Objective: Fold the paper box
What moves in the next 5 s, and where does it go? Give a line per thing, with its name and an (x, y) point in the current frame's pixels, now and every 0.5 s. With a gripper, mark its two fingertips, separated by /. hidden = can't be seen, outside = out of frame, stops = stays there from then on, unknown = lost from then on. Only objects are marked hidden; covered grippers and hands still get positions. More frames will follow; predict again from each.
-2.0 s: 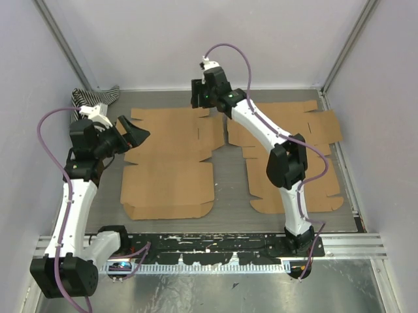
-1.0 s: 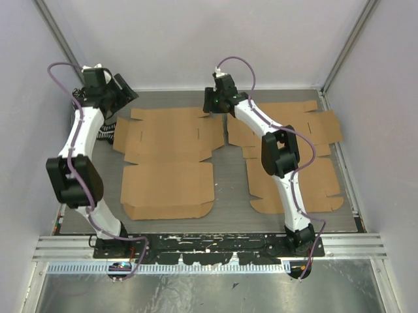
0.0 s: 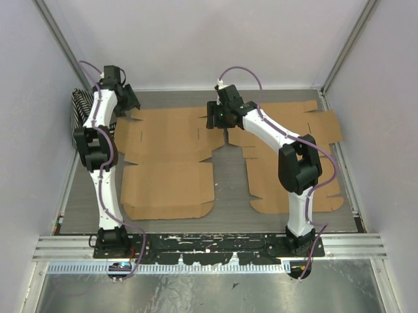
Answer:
brown cardboard box blank: (168, 160) (168, 160) (168, 160) (176, 162) (176, 167) (178, 171) (178, 173) (176, 176) stops
robot's left gripper: (125, 115)/(137, 109) (127, 121)/(139, 115) (129, 116)/(139, 111) (138, 115)/(138, 115) (134, 116)/(134, 116) (135, 120)/(135, 120) (136, 120)/(136, 120) (137, 123)/(137, 123) (139, 123)/(139, 123) (142, 122)/(142, 122) (148, 126)/(153, 125)
robot's right gripper: (208, 126)/(221, 126) (207, 127)/(220, 126) (206, 129)/(218, 129) (207, 126)/(215, 125) (208, 117)/(218, 117) (207, 118)/(218, 118) (203, 116)/(214, 116) (206, 119)/(208, 119) (203, 120)/(207, 120) (199, 119)/(202, 119) (191, 125)/(198, 124)

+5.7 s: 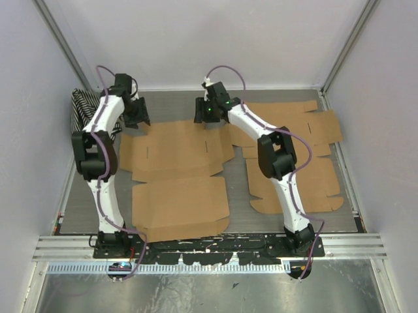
robot's left gripper: (138, 128)/(149, 124) (137, 168)/(149, 162) (131, 168)/(143, 162) (127, 171)/(139, 164) (126, 175)/(138, 168) (133, 180)/(144, 175) (148, 170)/(158, 166) (152, 172)/(162, 169) (146, 148)/(158, 144) (139, 119)/(150, 116) (141, 120)/(152, 117)
robot's right gripper: (195, 121)/(206, 121) (211, 152)/(223, 151) (213, 167)/(224, 167) (213, 165)/(215, 165) (203, 166)/(204, 166) (203, 166)/(204, 166) (203, 166)/(204, 166) (201, 168)/(203, 168) (199, 156)/(209, 154) (224, 137)/(235, 136) (225, 138)/(236, 138)

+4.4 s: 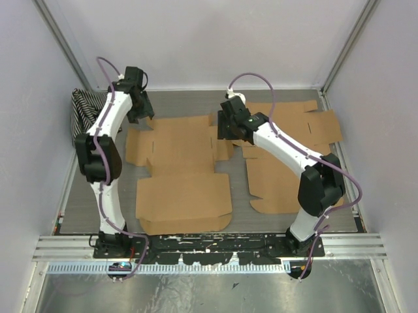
brown cardboard box blank: (181, 174) (181, 174) (181, 173) (182, 170) (183, 164) (185, 164) (186, 164) (186, 166) (180, 178) (184, 166) (185, 164)
robot's left gripper: (139, 122)/(150, 119) (141, 119)/(152, 116) (144, 125)/(152, 123) (146, 124)/(146, 124) (142, 115)/(142, 115) (145, 117)/(145, 117) (145, 121)/(145, 121) (147, 122)/(147, 122) (139, 125)/(148, 124) (135, 137)/(144, 136) (132, 131)/(142, 129)
robot's right gripper: (220, 135)/(232, 135) (225, 139)/(236, 138) (225, 139)/(237, 139) (225, 132)/(236, 131) (220, 119)/(231, 118) (220, 115)/(231, 114) (221, 112)/(232, 111) (225, 115)/(225, 115) (220, 131)/(220, 131) (216, 114)/(216, 114) (216, 116)/(216, 116)

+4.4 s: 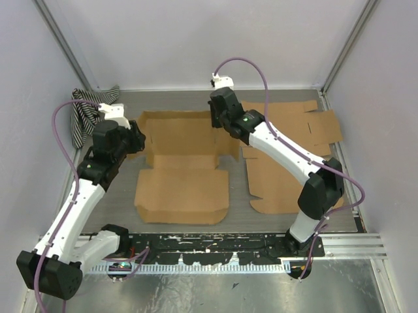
brown cardboard box blank: (184, 166) (185, 164) (187, 162) (185, 162) (184, 162) (187, 164) (189, 168) (185, 173) (179, 175) (178, 176) (176, 178)
robot's left gripper: (135, 136)/(144, 136) (132, 131)/(142, 130) (136, 133)/(144, 132) (135, 131)/(142, 130) (143, 127)/(143, 127) (146, 125)/(146, 125) (147, 129)/(147, 129) stops
robot's right gripper: (216, 116)/(216, 116) (216, 116)/(216, 116) (215, 117)/(215, 117) (214, 117)/(215, 117) (213, 116)/(215, 116) (244, 100)/(254, 101) (241, 113)/(248, 113) (233, 129)/(238, 128) (225, 143)/(229, 141) (230, 146)/(236, 144) (217, 154)/(222, 151)

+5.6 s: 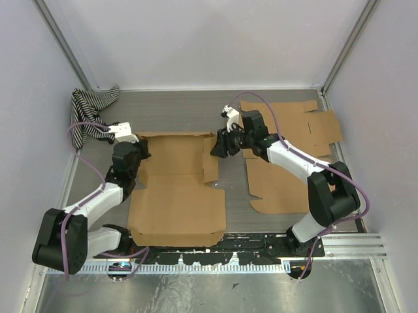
brown cardboard box blank: (176, 189) (175, 191) (174, 192) (172, 192) (172, 192) (174, 189) (177, 185) (177, 185) (178, 184) (181, 179) (187, 173)
robot's left gripper: (145, 140)/(145, 140) (144, 142)/(144, 142) (144, 144)/(144, 144) (144, 144)/(144, 144) (145, 144)/(145, 144) (145, 144)/(145, 144) (145, 143)/(145, 143) (146, 143)/(146, 143) (146, 143)/(146, 143) (140, 138)/(150, 137) (119, 129)/(135, 123)
robot's right gripper: (212, 153)/(218, 149) (211, 160)/(218, 155) (214, 169)/(222, 163) (210, 173)/(219, 167) (204, 173)/(215, 167) (205, 169)/(214, 166) (207, 167)/(221, 163) (208, 166)/(221, 163) (214, 162)/(215, 162) (215, 157)/(216, 156) (229, 143)/(230, 143)

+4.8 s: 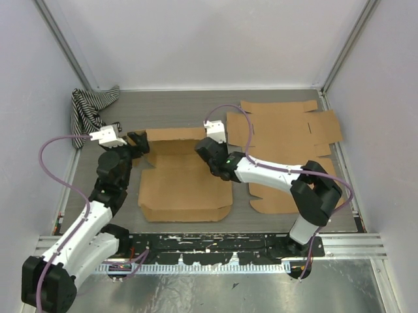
brown cardboard box blank: (184, 175) (191, 171) (197, 167) (196, 166) (195, 163) (193, 160) (190, 156) (189, 154) (187, 154) (188, 154) (195, 153)
robot's left gripper: (126, 136)/(144, 132) (121, 136)/(133, 130) (131, 147)/(142, 142) (133, 148)/(144, 144) (130, 149)/(142, 145) (124, 150)/(138, 144) (119, 152)/(133, 146) (127, 144)/(140, 139) (135, 139)/(148, 135) (141, 147)/(152, 144) (130, 141)/(143, 139)
robot's right gripper: (219, 151)/(220, 150) (229, 137)/(230, 137) (227, 139)/(229, 139) (224, 139)/(224, 139) (218, 132)/(219, 131) (219, 126)/(220, 126) (218, 126)/(219, 126) (216, 126)/(217, 126) (214, 126)/(215, 126) (216, 126)/(217, 126) (225, 124)/(225, 124)

